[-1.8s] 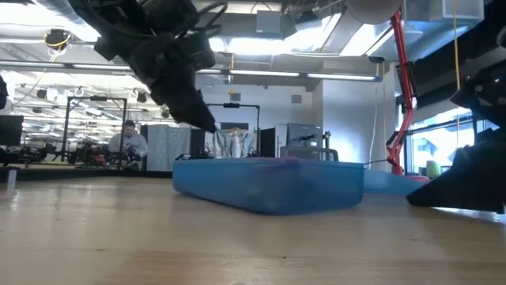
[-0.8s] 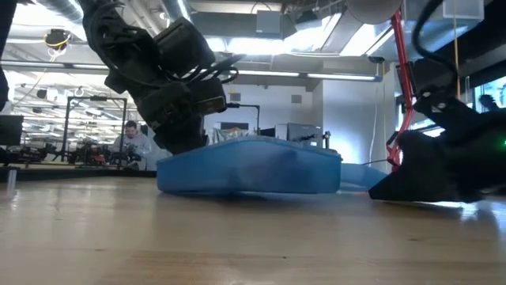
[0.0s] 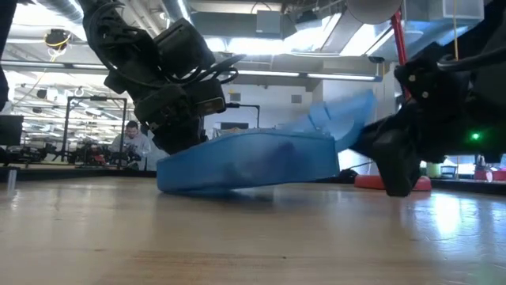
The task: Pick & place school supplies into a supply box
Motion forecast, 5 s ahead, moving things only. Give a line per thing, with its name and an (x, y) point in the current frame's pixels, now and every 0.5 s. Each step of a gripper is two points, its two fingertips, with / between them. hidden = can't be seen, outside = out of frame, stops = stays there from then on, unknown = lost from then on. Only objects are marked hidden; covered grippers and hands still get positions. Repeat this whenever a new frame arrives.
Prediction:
blue plastic supply box: (270, 150) (265, 133) (223, 141) (180, 149) (171, 149) (161, 149) (160, 144) (159, 148) (147, 154) (137, 150) (135, 150)
robot's left gripper: (213, 188)/(210, 184) (215, 187)/(212, 183) (215, 186)/(211, 183) (213, 178)/(210, 174) (201, 163)/(197, 157) (148, 143)/(147, 140) (135, 169)/(134, 166) (151, 161)/(150, 156) (134, 172)/(131, 165) (134, 150)/(131, 142) (141, 147)/(138, 139)
robot's right gripper: (343, 146)/(355, 135) (334, 130)/(347, 118) (292, 155)/(298, 138) (272, 137)/(278, 122) (269, 135)/(274, 118) (254, 126)/(260, 110) (233, 122)/(239, 107) (213, 110)/(223, 101) (183, 124)/(193, 129) (186, 130)/(195, 133) (188, 132)/(197, 136)

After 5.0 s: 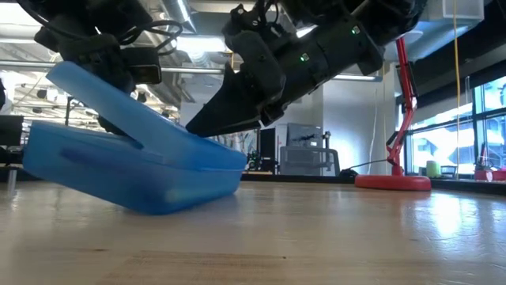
blue plastic supply box: (135, 150) (136, 150) (144, 169) (144, 169) (145, 169) (152, 171) (157, 172) (159, 173) stops
robot's left gripper: (141, 147)/(138, 139) (143, 148)/(140, 138) (118, 163)/(112, 156) (108, 164)/(100, 155) (120, 161)/(115, 148) (112, 182)/(106, 170) (114, 187)/(108, 174) (119, 178)/(114, 163) (155, 102)/(144, 80) (159, 57)/(140, 32) (142, 60)/(125, 36)
robot's right gripper: (188, 132)/(197, 136) (188, 133)/(197, 136) (192, 141)/(201, 143) (182, 124)/(192, 129) (179, 117)/(190, 124) (178, 140)/(189, 144) (183, 147)/(193, 150) (183, 142)/(193, 146) (209, 35)/(213, 50) (299, 49)/(295, 66) (358, 50)/(350, 66)

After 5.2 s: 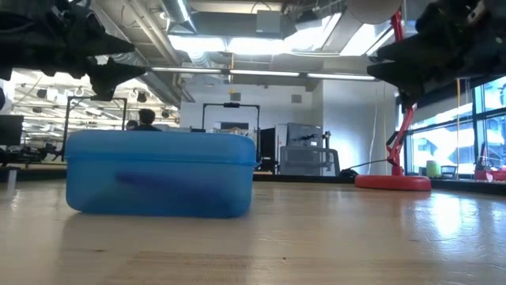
robot's left gripper: (145, 71)/(134, 50) (146, 75)/(140, 58) (147, 76)/(142, 59) (147, 81)/(143, 66) stops
robot's right gripper: (372, 54)/(363, 70) (385, 53)/(376, 67) (383, 59)/(376, 73) (385, 73)/(381, 83) (406, 70)/(397, 79) (412, 61)/(401, 69) stops

